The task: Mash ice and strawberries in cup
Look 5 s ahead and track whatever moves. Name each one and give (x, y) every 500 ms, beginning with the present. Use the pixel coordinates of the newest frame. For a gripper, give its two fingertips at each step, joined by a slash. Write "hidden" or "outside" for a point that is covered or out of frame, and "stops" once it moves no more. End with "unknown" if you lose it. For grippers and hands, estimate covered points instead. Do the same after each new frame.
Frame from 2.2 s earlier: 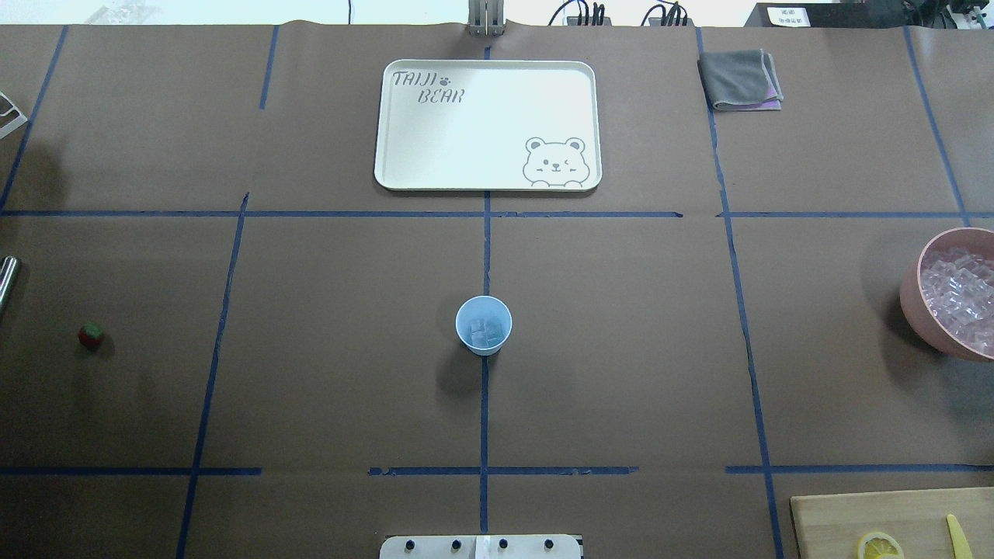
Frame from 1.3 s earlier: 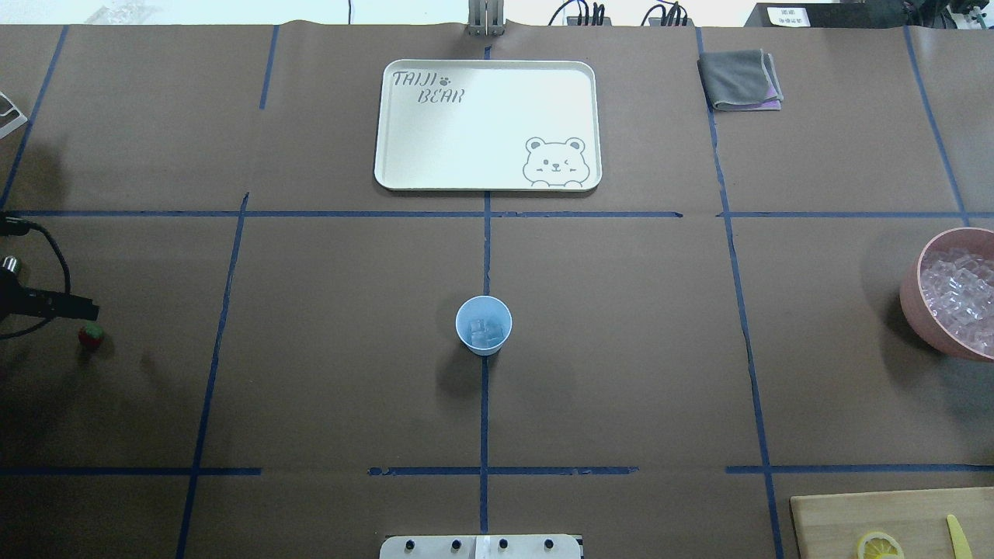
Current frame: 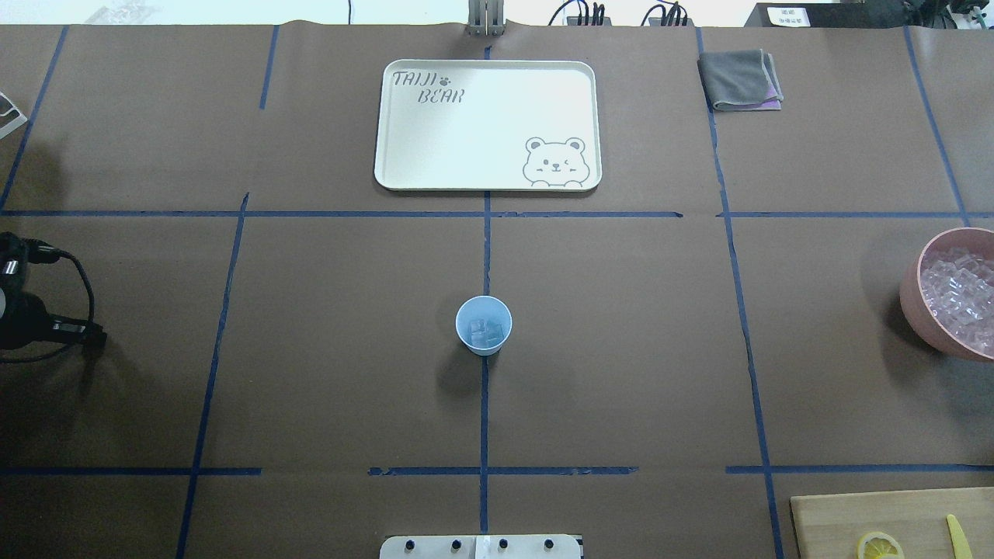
red strawberry: hidden hidden hidden hidden hidden (438, 306) (470, 321) (476, 326) (482, 333) stops
robot's left gripper: (77, 337)/(106, 340) (92, 331)/(111, 334) (142, 298)/(161, 300) (273, 287)/(294, 287) (382, 304)/(404, 302) (444, 311)/(466, 308) (462, 325)/(484, 322) (463, 328)/(484, 325) (471, 324)/(510, 315) (418, 306)/(481, 297) (248, 265)/(314, 274)

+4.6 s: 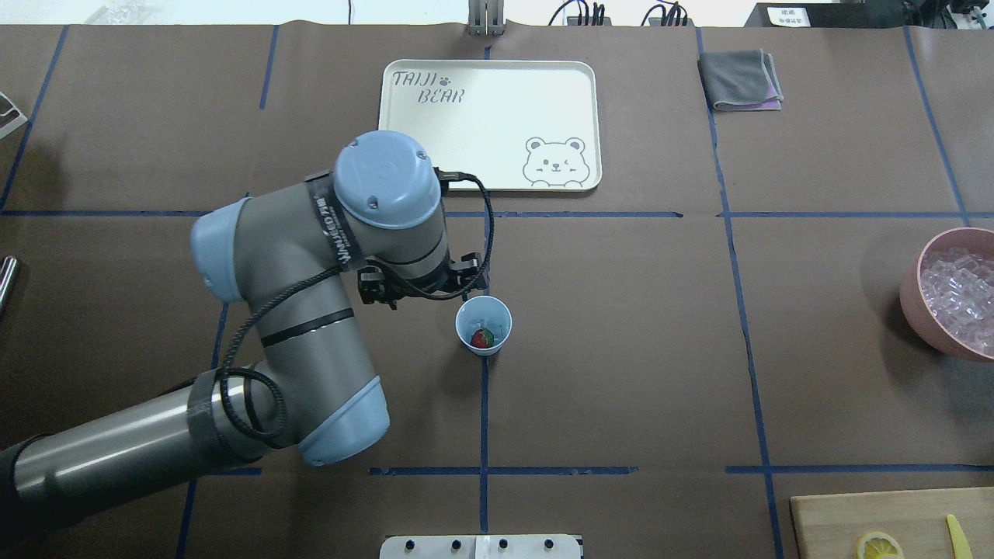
robot's left gripper: (392, 301)/(456, 295) (209, 255)/(275, 267) (32, 235)/(95, 252) outside/(50, 267) outside/(30, 286) outside/(26, 292) outside/(29, 290) outside/(28, 290) outside/(27, 292) outside/(26, 294) outside/(17, 293)

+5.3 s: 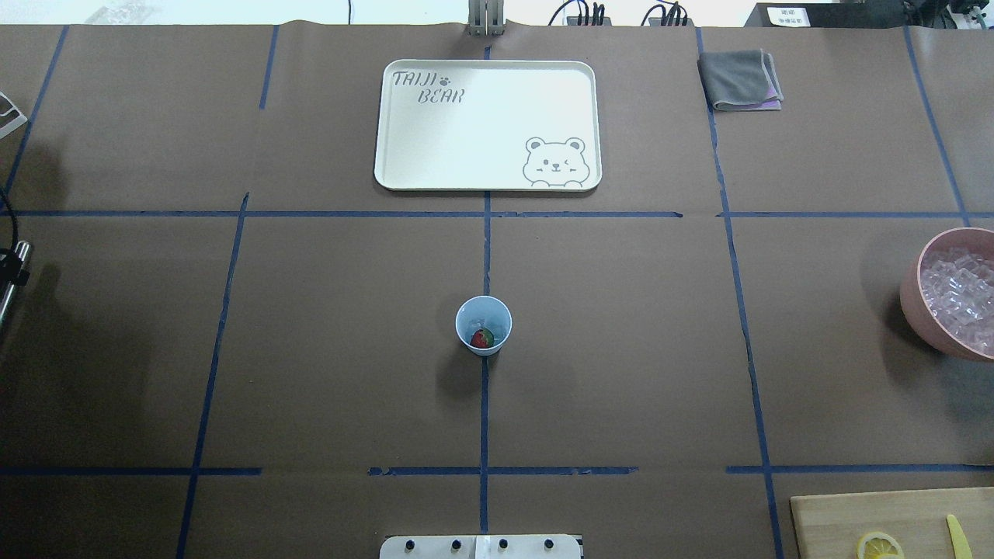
steel muddler with black tip: (8, 290) (18, 266) (55, 206) (120, 161) (249, 137) (356, 162) (416, 220) (474, 277) (473, 282) stops
robot's left gripper: (9, 279)/(26, 281) (30, 227)/(46, 230) (79, 152)/(94, 158) (167, 107)/(178, 117) (312, 94)/(320, 109) (440, 148)/(448, 166) (481, 216)/(488, 237) (474, 245)/(480, 264) (473, 250)/(481, 267) (472, 265)/(481, 282) (476, 272)/(485, 290)

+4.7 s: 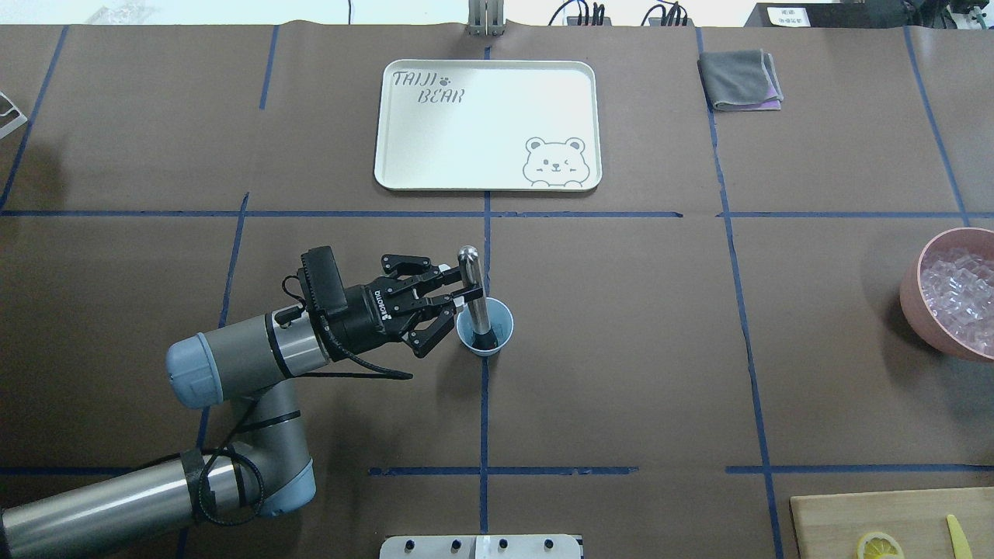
steel muddler with black tip: (477, 300) (478, 276) (480, 253) (481, 230) (360, 256) (212, 278) (43, 281) (31, 291) (19, 301) (8, 310) (7, 303)
robot's left gripper: (475, 271)/(483, 288) (477, 262)/(485, 279) (478, 218)/(487, 236) (469, 187)/(483, 204) (378, 225)/(394, 241) (216, 238)/(236, 249) (40, 239)/(64, 245) (16, 263)/(38, 267) (13, 286)/(32, 289) (6, 293)/(26, 296) outside/(19, 276)

